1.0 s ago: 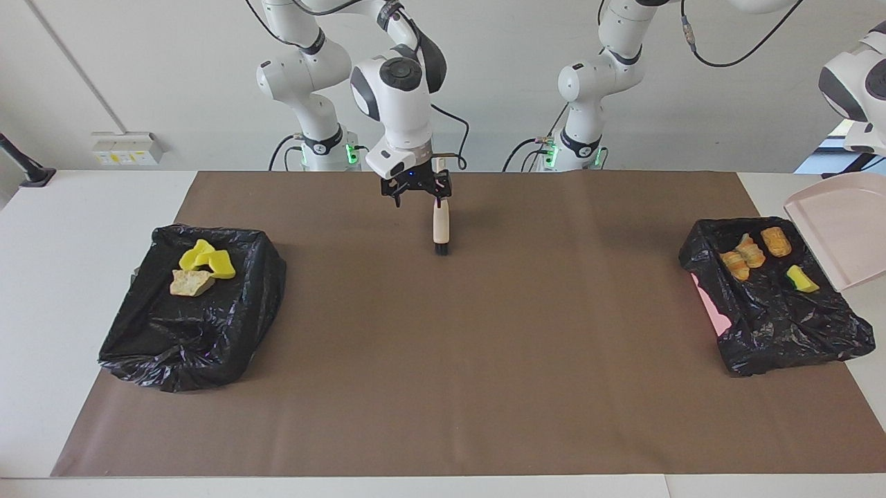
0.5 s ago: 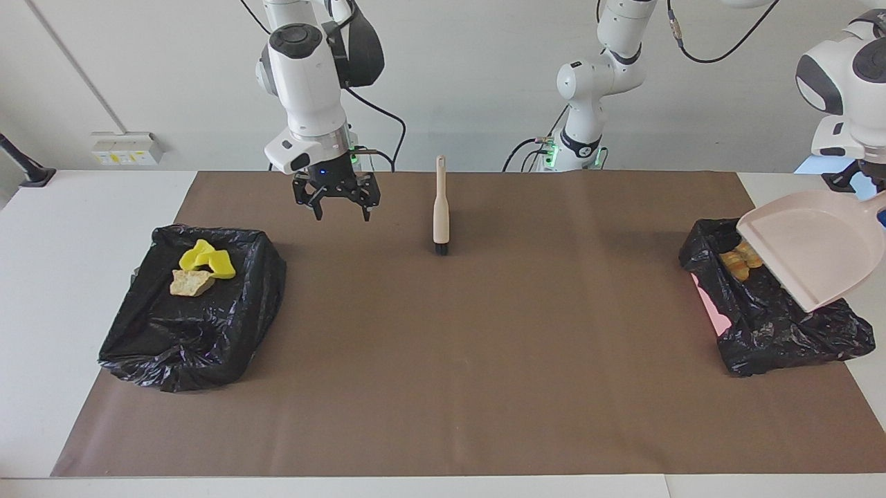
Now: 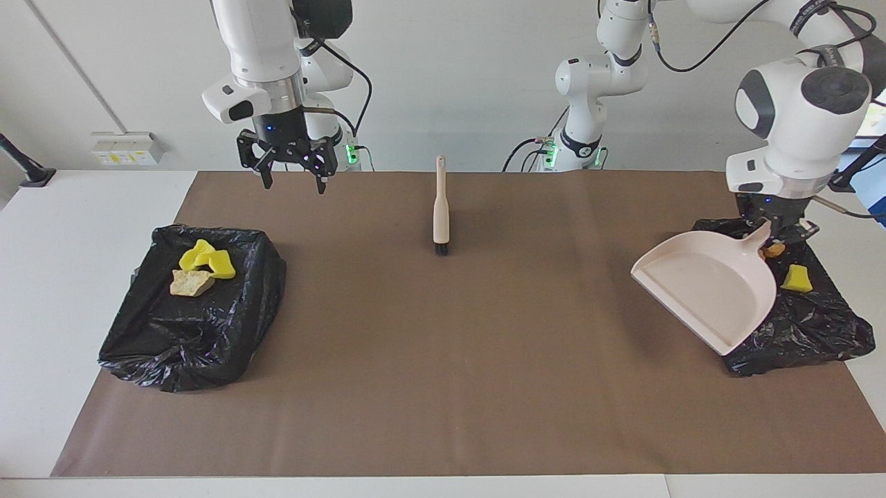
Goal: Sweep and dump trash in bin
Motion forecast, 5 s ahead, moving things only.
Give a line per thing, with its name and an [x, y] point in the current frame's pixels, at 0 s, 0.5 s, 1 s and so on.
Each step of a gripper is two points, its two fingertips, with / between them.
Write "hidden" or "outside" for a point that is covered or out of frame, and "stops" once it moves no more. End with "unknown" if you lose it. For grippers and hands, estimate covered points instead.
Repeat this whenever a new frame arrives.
pink dustpan: [707, 284] [585, 323] [521, 333] [467, 343] [446, 352] stops
robot's left gripper: [753, 235]/[767, 244] [611, 267]/[625, 274] [518, 276]/[532, 280] [469, 281]/[483, 283] [447, 297]/[460, 299] [437, 295]/[450, 295] [445, 302]/[480, 303] [529, 270]/[575, 275] [613, 218]/[663, 225] [682, 172]/[736, 179] [685, 168]/[740, 176]
robot's right gripper: [269, 185]/[319, 190] [199, 151]/[251, 158] [184, 154]/[235, 154] [193, 162]/[243, 162] [192, 173]/[242, 173] stops

